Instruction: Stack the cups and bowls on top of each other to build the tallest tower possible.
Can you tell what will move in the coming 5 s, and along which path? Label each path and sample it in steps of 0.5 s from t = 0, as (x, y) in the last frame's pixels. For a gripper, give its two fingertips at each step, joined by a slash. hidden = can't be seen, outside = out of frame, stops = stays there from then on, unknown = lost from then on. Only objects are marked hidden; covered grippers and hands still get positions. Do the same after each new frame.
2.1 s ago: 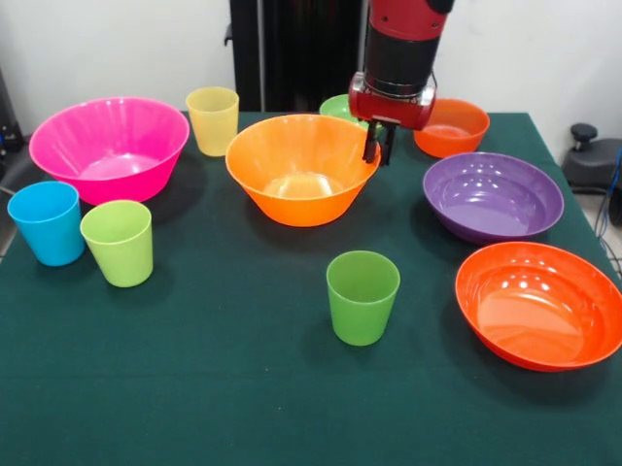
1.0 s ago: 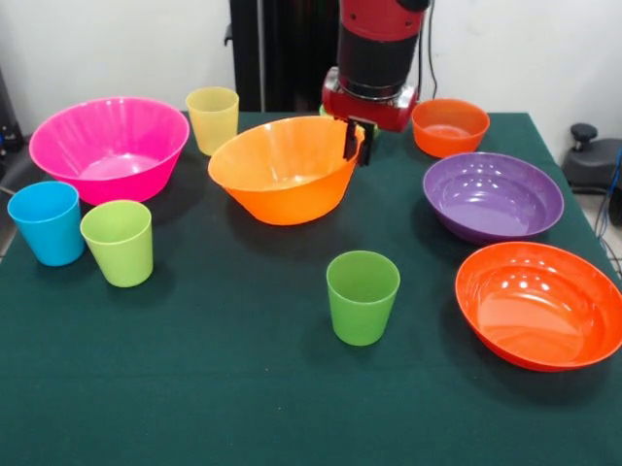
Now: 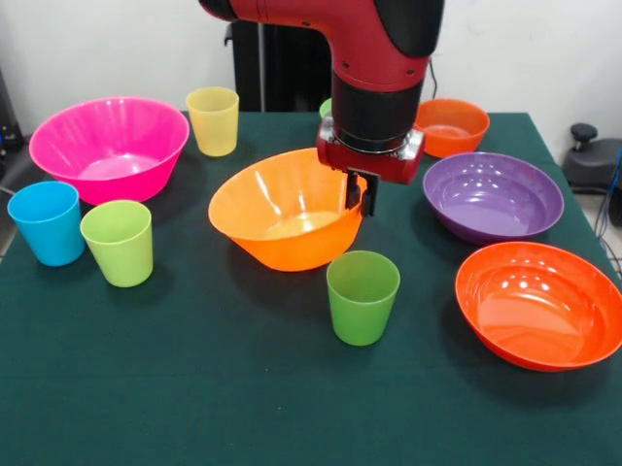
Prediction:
large orange bowl: (288, 209) (293, 219) (297, 226) (307, 236) stops
green cup: (363, 297) (363, 297) (369, 306) (403, 350) (429, 373) (439, 366) stops
gripper: (360, 214)/(360, 214) (367, 231)/(367, 231) (370, 237)/(364, 235) (389, 242)/(352, 233) (393, 235)/(357, 226) (415, 190)/(377, 182) (472, 143)/(434, 138) (488, 150)/(450, 146) (467, 165)/(432, 161) (465, 151)/(432, 148) (478, 153)/(447, 151)

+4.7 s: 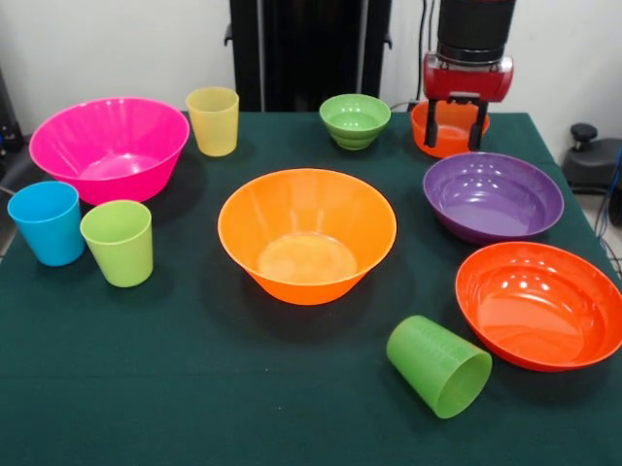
purple bowl: (493, 198) (493, 198) (493, 198) (493, 198) (480, 191) (467, 182) (459, 174) (460, 175) (482, 193) (487, 195) (488, 195)
gripper: (470, 149)/(439, 147) (472, 159)/(442, 157) (441, 167)/(411, 163) (444, 169)/(413, 166) (444, 176)/(414, 173) (432, 183)/(404, 180) (433, 183)/(405, 181) (434, 183)/(406, 180) (432, 181)/(403, 178) (435, 179)/(405, 176) (438, 179)/(407, 176)

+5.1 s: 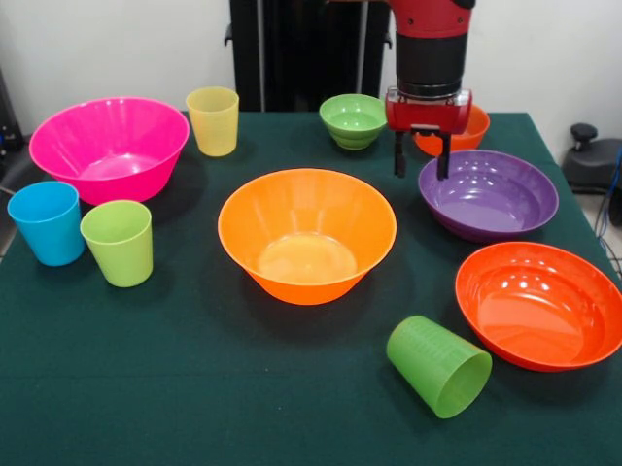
purple bowl: (488, 195) (488, 195) (488, 195) (488, 195) (490, 195) (477, 190) (468, 185) (467, 186) (473, 190) (489, 195) (493, 195)
gripper: (439, 179)/(408, 176) (433, 176)/(433, 176) (434, 176)/(434, 176) (445, 177)/(424, 175) (432, 177)/(432, 177) (421, 181)/(421, 181) (421, 182)/(421, 182) (423, 182)/(423, 182) (424, 182)/(424, 182) (426, 179)/(426, 179) (429, 178)/(429, 178)

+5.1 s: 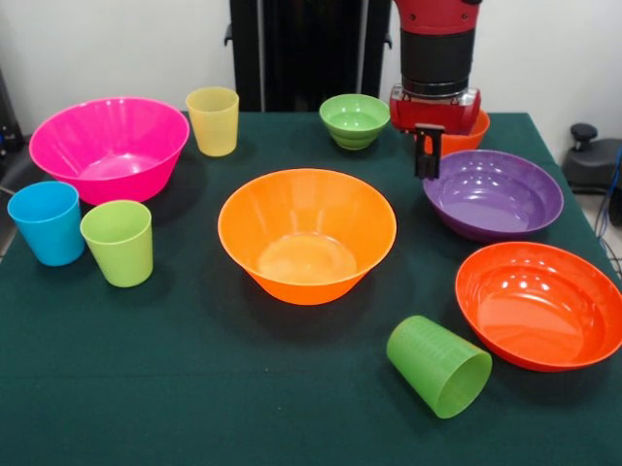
gripper: (431, 179)/(428, 179) (446, 182)/(415, 178) (446, 184)/(415, 179) (444, 190)/(414, 186) (444, 194)/(413, 190) (432, 197)/(415, 195) (424, 199)/(424, 199) (436, 198)/(429, 197) (448, 200)/(416, 196) (437, 199)/(404, 196) (459, 173)/(428, 172)

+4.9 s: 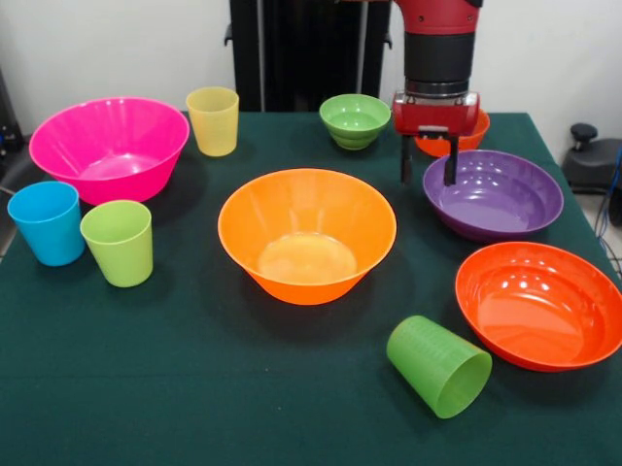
purple bowl: (493, 195) (492, 196) (476, 191) (493, 192) (502, 192) stops
gripper: (447, 184)/(416, 182) (476, 161)/(446, 161) (474, 164)/(444, 164) (450, 159)/(420, 159) (453, 148)/(421, 148) (462, 145)/(431, 146) (462, 160)/(431, 161) (458, 164)/(428, 165) (462, 171)/(432, 171) (467, 189)/(437, 187) (457, 190)/(428, 188)

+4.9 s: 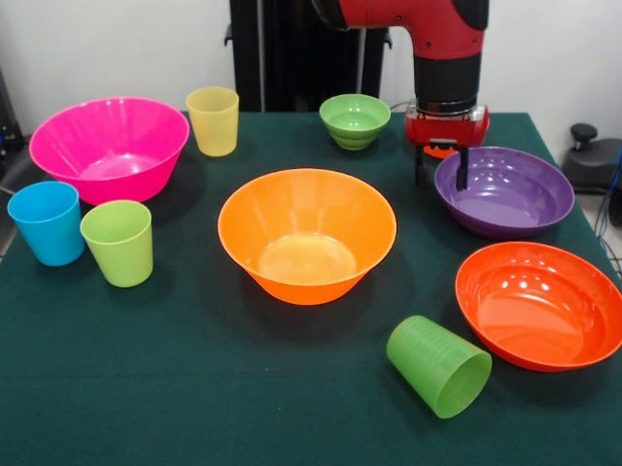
purple bowl: (504, 192) (503, 192) (502, 192) (512, 176) (527, 160) (513, 141) (427, 128) (399, 122) (410, 117) (422, 131) (407, 150)
gripper: (458, 190)/(428, 188) (441, 189)/(438, 189) (442, 190)/(439, 190) (452, 166)/(451, 166) (464, 139)/(464, 139) (456, 124)/(456, 124) (362, 108)/(362, 108) (330, 104)/(330, 104) (354, 103)/(354, 103) (368, 117)/(368, 117) (341, 140)/(341, 140)

